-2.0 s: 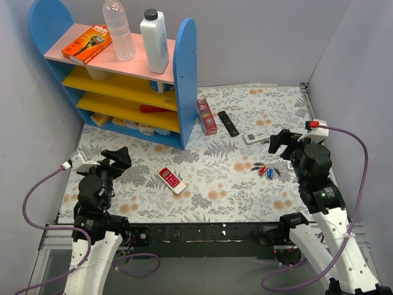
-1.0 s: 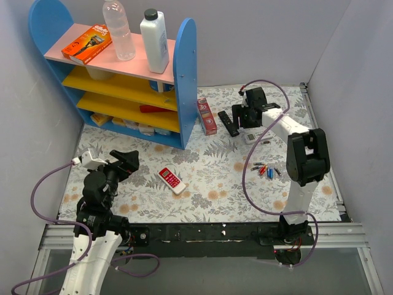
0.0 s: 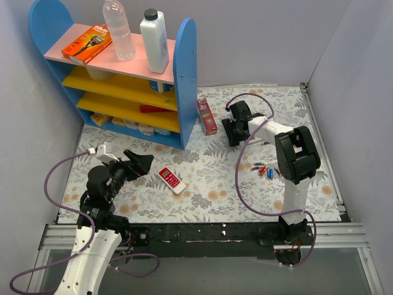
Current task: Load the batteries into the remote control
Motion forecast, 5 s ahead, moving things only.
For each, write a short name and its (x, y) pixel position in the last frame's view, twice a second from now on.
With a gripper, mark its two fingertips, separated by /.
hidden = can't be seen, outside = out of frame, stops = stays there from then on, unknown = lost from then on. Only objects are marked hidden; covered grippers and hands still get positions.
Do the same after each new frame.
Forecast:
black remote control: (230, 132) (223, 157) (205, 159) (194, 162) (190, 163) (186, 159) (183, 158) (181, 158) (177, 157) (178, 159) (178, 155)
robot's left gripper: (136, 160)/(152, 155) (155, 163)/(167, 164) (182, 164)/(190, 166) (189, 152)/(194, 155) (188, 150)/(190, 150) (181, 144)/(185, 140) (178, 151)/(183, 147) (170, 148)/(181, 140) (173, 148)/(178, 149) (175, 145)/(175, 146) (175, 140)/(176, 140)
robot's right gripper: (231, 142)/(238, 141) (225, 170)/(232, 170) (208, 175)/(211, 172) (201, 177)/(201, 174) (199, 179)/(200, 176) (190, 173)/(200, 162) (192, 170)/(195, 168) (192, 167)/(192, 167) (189, 163)/(189, 163) (188, 170)/(188, 170) (184, 164)/(190, 155)

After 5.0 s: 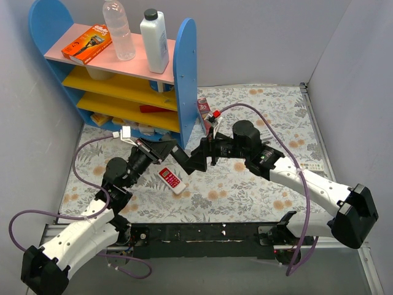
black remote control: (177, 154) (176, 153) (176, 152) (165, 145) (153, 138) (158, 151) (167, 167) (165, 168) stops
black battery cover: (187, 166) (185, 165) hidden hidden hidden hidden (219, 173) stops
robot's left gripper: (175, 140)/(176, 139) (175, 142)/(176, 141) (172, 140)/(174, 139) (169, 141)/(171, 139) (143, 128)/(145, 126) (151, 141)/(153, 140) (165, 155)/(166, 155) (164, 155)/(166, 156) stops
robot's right gripper: (183, 164)/(190, 154) (175, 167)/(188, 152) (178, 166)/(185, 157) (178, 168)/(184, 160) (198, 194)/(203, 186) (215, 182)/(222, 177) (211, 177)/(225, 170) (224, 159)/(244, 155) (259, 160)/(272, 165) (279, 167)/(286, 168) (275, 166)/(281, 166)

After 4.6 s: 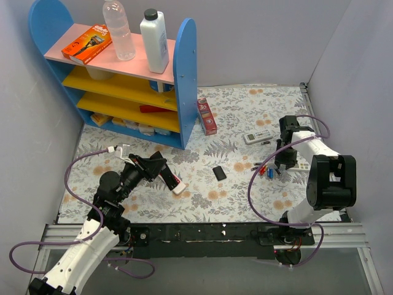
black remote control: (164, 171) (164, 170) (164, 171) (167, 170) (175, 166) (182, 162) (188, 157) (189, 153) stops
black battery: (278, 171) (278, 171) (278, 172) (274, 166) (245, 161) (215, 162) (198, 163) stops
robot's left gripper: (163, 158)/(165, 158) (162, 157)/(164, 158) (162, 157)/(164, 158) (165, 159)/(167, 159) (175, 154)/(176, 154) (182, 147)/(183, 147) (185, 143)/(186, 142) (187, 139)/(188, 139) stops
robot's right gripper: (279, 167)/(286, 168) (275, 166)/(280, 167) (277, 168)/(280, 169) (281, 168)/(281, 168) (244, 151)/(244, 151) (207, 154)/(207, 154) (195, 155)/(195, 155) (193, 156)/(193, 155) (193, 157)/(193, 156) (192, 157)/(193, 156) (191, 160)/(194, 157)

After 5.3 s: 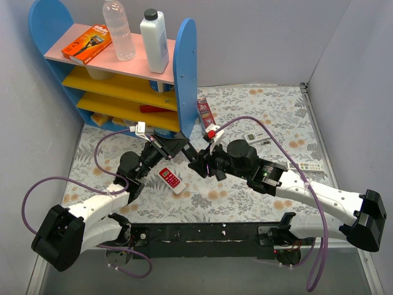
black remote control: (190, 152) (191, 153) (194, 154) (196, 156) stops
robot's left gripper: (188, 139)/(189, 139) (189, 141)/(190, 140) (192, 142)/(193, 141) (197, 143)/(198, 143) stops
robot's right gripper: (189, 163)/(195, 156) (189, 163)/(200, 149) (199, 166)/(204, 151) (199, 168)/(200, 160) (198, 167)/(198, 162) (197, 169)/(197, 165) (197, 171)/(197, 163) (197, 171)/(197, 162) (197, 169)/(197, 162) (197, 171)/(197, 161) (195, 166)/(195, 159)

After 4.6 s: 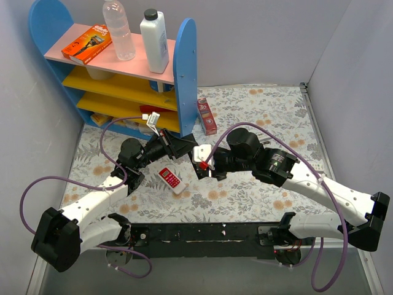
black remote control: (196, 157) (196, 157) (196, 158) (196, 158) (195, 157) (193, 152) (190, 149) (181, 159) (171, 168) (175, 174) (177, 177)
black battery: (200, 168) (200, 169) (200, 170) (200, 170) (199, 170) (193, 190) (179, 217) (164, 227) (156, 230) stops
robot's left gripper: (197, 144)/(198, 144) (198, 145)/(199, 145) (198, 145)/(199, 145) (197, 144)/(198, 144) (195, 143)/(196, 143) (189, 135)/(189, 134) (188, 140)/(188, 139) (171, 147)/(173, 146) (165, 158)/(167, 157) (174, 164)/(176, 164) (176, 166)/(178, 167)
robot's right gripper: (197, 171)/(197, 161) (195, 166)/(195, 160) (195, 167)/(195, 165) (195, 167)/(195, 167) (194, 167)/(194, 165) (203, 182)/(203, 180) (198, 183)/(198, 179) (198, 186)/(207, 171) (226, 170)/(242, 166) (267, 162)/(274, 163) (273, 168)/(276, 169)

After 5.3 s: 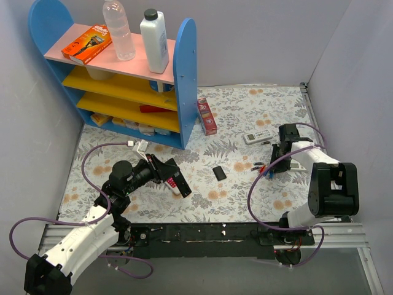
black remote control: (178, 178) (179, 177) (184, 171) (187, 166) (188, 163) stops
blue battery: (271, 174) (272, 170) (242, 161) (207, 167) (197, 171) (196, 172) (196, 172) (195, 171) (197, 169) stops
robot's left gripper: (177, 167)/(179, 167) (178, 166)/(180, 167) (182, 160)/(183, 160) (184, 156)/(185, 155) (183, 151)/(184, 150) stops
robot's right gripper: (271, 170)/(274, 171) (273, 169)/(274, 170) (242, 152)/(243, 152) (201, 162)/(202, 161) (191, 165)/(192, 164) (191, 165)/(192, 164) (193, 168)/(194, 167) (192, 171)/(195, 168) (191, 174)/(198, 166) (192, 176)/(202, 164) (194, 173)/(205, 159)

